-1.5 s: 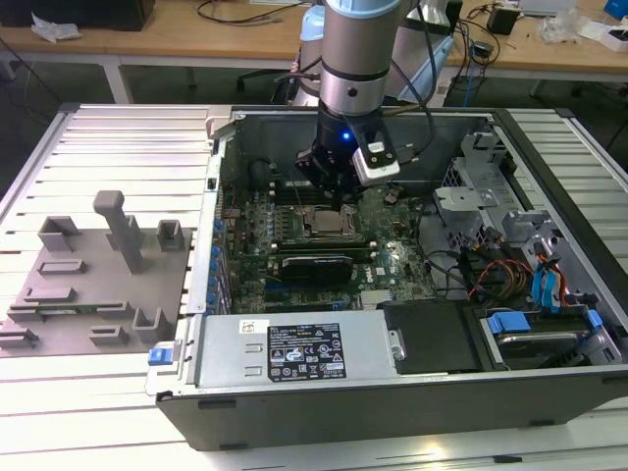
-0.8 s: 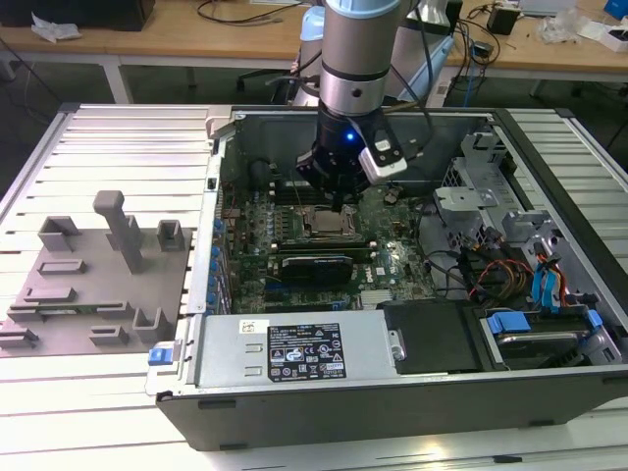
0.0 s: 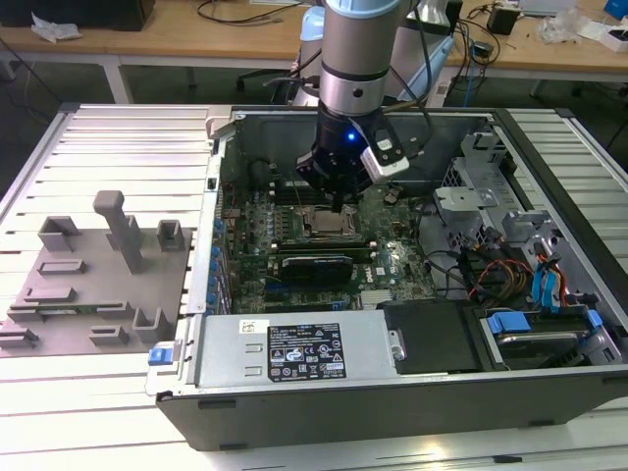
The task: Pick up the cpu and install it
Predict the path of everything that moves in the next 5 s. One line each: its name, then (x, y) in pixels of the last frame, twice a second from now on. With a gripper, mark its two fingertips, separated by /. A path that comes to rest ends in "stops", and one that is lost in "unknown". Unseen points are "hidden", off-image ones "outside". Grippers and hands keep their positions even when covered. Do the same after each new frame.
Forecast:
gripper: (337, 221)/(337, 221) (335, 222)/(334, 222) (330, 222)/(329, 222) (324, 224)/(323, 224) (322, 227)/(321, 227) (317, 229)/(317, 229) (313, 233)/(312, 233) stops

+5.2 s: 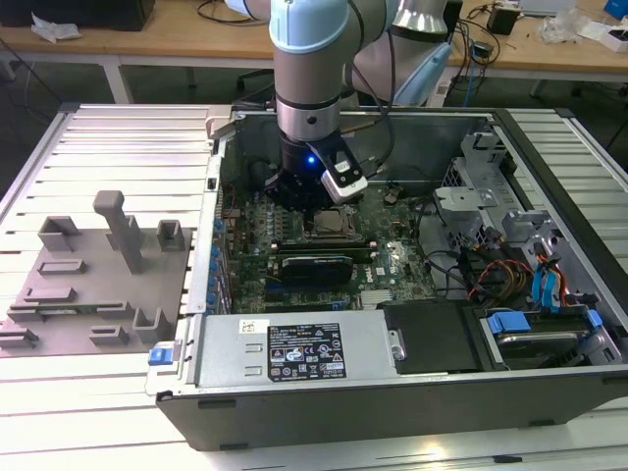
gripper: (310, 236)/(309, 236) (310, 235)/(309, 235) (310, 232)/(310, 232) (310, 228)/(310, 228) (310, 228)/(310, 228) (319, 227)/(319, 227) (330, 227)/(329, 227) stops

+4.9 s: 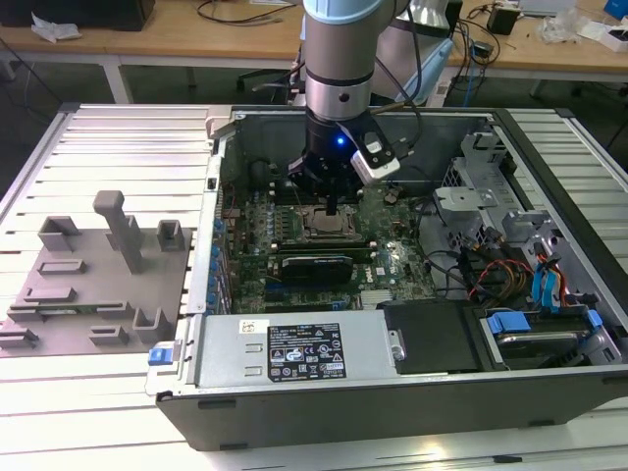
gripper: (332, 224)/(331, 224) (332, 224)/(331, 224) (330, 224)/(329, 224) (317, 225)/(317, 225) (307, 225)/(306, 225) (298, 225)/(298, 225) (297, 225)/(297, 225) (297, 221)/(297, 221) (297, 214)/(297, 214) (294, 214)/(294, 214) (288, 212)/(288, 212)

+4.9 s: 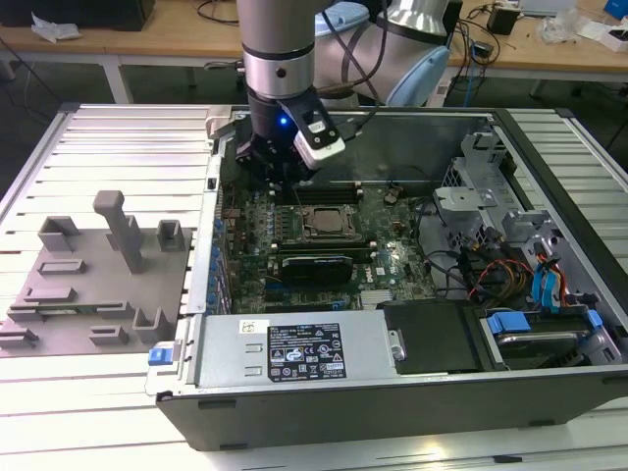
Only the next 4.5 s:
metal CPU socket lever: (296, 191) (296, 191) (297, 191) (298, 191) (299, 190) (306, 190) (313, 193) (322, 197) stops
gripper: (289, 213)/(288, 213) (286, 205)/(286, 205) (282, 195)/(282, 195) (284, 192)/(283, 193) (291, 192)/(291, 192) (300, 192)/(300, 192) (310, 192)/(309, 192) (319, 192)/(318, 193) (320, 193)/(319, 193) (322, 196)/(322, 196)

